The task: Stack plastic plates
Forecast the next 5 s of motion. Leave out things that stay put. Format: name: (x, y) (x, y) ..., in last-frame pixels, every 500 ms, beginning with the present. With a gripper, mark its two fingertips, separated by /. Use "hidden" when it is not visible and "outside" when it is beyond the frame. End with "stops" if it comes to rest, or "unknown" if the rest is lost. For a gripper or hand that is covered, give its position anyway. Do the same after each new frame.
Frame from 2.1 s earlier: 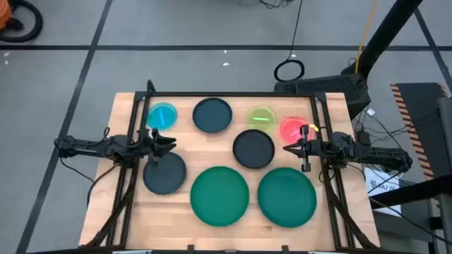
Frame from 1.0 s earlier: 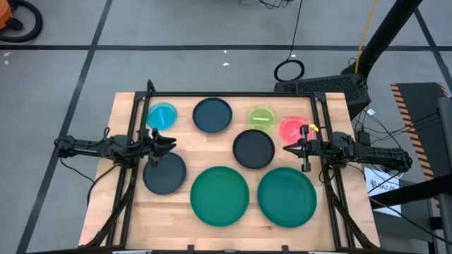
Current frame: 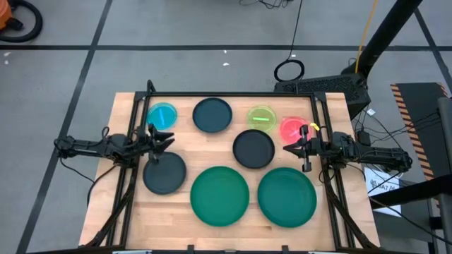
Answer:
robot's left gripper: (174, 134)/(174, 139) (167, 125)/(168, 131) (164, 124)/(165, 130) (174, 132)/(175, 138) stops
robot's right gripper: (283, 150)/(283, 149) (284, 140)/(284, 140) (269, 137)/(269, 136) (245, 139)/(245, 138) (226, 156)/(226, 156) (223, 164)/(223, 163) (221, 165)/(221, 164) (211, 168)/(211, 168) (221, 172)/(221, 171) (221, 172)/(221, 162) (221, 170)/(221, 161)

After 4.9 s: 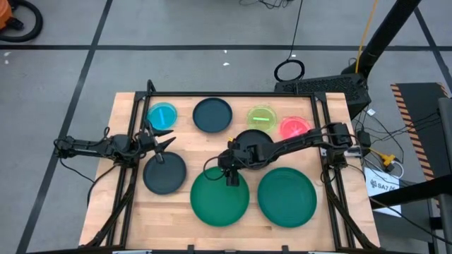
large green plate: (220, 196) (220, 196) (220, 196) (217, 196) (215, 195) (213, 195) (213, 196) (215, 197) (217, 198) (222, 202) (240, 206)
robot's right gripper: (221, 170)/(221, 161) (221, 172)/(221, 163) (220, 170)/(221, 165) (220, 168)/(220, 168) (220, 168)/(220, 167) (220, 168)/(220, 167) (221, 168)/(221, 167) (219, 169)/(219, 168) (219, 166)/(219, 166) (219, 167)/(219, 167) (238, 172)/(238, 172)

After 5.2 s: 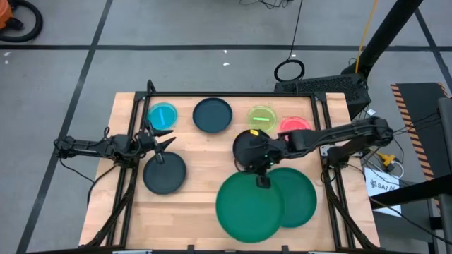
large green plate: (250, 207) (265, 202) (280, 198) (285, 197) stops
robot's right gripper: (244, 171)/(244, 171) (268, 167)/(268, 167) (282, 167)/(282, 167) (286, 168)/(286, 167) (288, 169)/(288, 167) (285, 170)/(287, 165) (274, 157)/(275, 153) (269, 152)/(272, 149) (266, 143)/(269, 139) (259, 141)/(262, 138) (271, 142)/(276, 140)

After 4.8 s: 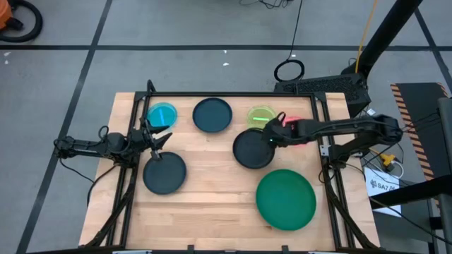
black plate: (254, 149) (254, 149) (254, 149) (254, 149) (254, 149) (253, 149) (252, 149) (251, 149) (249, 151) (244, 152) (242, 158)
robot's right gripper: (267, 141)/(272, 138) (270, 140)/(275, 138) (262, 138)/(267, 136) (261, 139)/(267, 136) (266, 142)/(274, 139) (268, 145)/(276, 142) (266, 148)/(274, 146) (262, 147)/(268, 145) (262, 147)/(266, 146) (259, 145)/(261, 145) (255, 143)/(255, 143)

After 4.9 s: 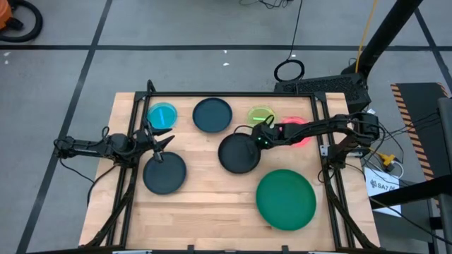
black plate: (239, 153) (253, 179) (266, 205) (279, 206) (284, 202) stops
robot's left gripper: (172, 130)/(174, 136) (172, 130)/(174, 136) (172, 130)/(175, 136) (172, 130)/(175, 136) (172, 130)/(175, 136) (172, 130)/(175, 136) (173, 130)/(174, 136) (173, 130)/(174, 136) (172, 131)/(173, 137) (170, 130)/(171, 136) (182, 128)/(183, 134)
robot's right gripper: (255, 143)/(256, 143) (252, 145)/(252, 145) (269, 183)/(269, 182) (281, 185)/(281, 184) (285, 176)/(285, 176) (289, 177)/(289, 176) (289, 177)/(290, 176) (288, 178)/(290, 174) (274, 167)/(275, 162) (265, 160)/(266, 154) (263, 154)/(264, 148)

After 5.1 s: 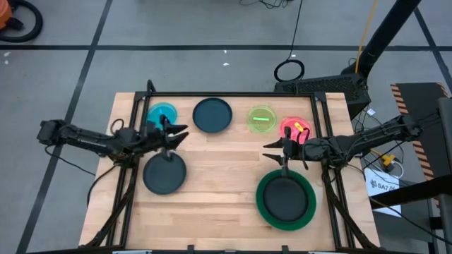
robot's left gripper: (188, 126)/(190, 132) (198, 110)/(202, 114) (187, 106)/(192, 109) (178, 108)/(183, 112) (186, 110)/(189, 114) (194, 106)/(196, 110) (194, 103)/(196, 106) (193, 104)/(196, 107) (191, 100)/(195, 102) (194, 107)/(199, 109) (197, 111)/(200, 113)
robot's right gripper: (263, 154)/(264, 147) (262, 152)/(263, 146) (265, 158)/(266, 152) (265, 149)/(267, 144) (264, 146)/(266, 140) (270, 125)/(274, 120) (269, 112)/(273, 107) (269, 110)/(273, 106) (268, 108)/(272, 102) (268, 109)/(272, 103) (265, 117)/(268, 111)

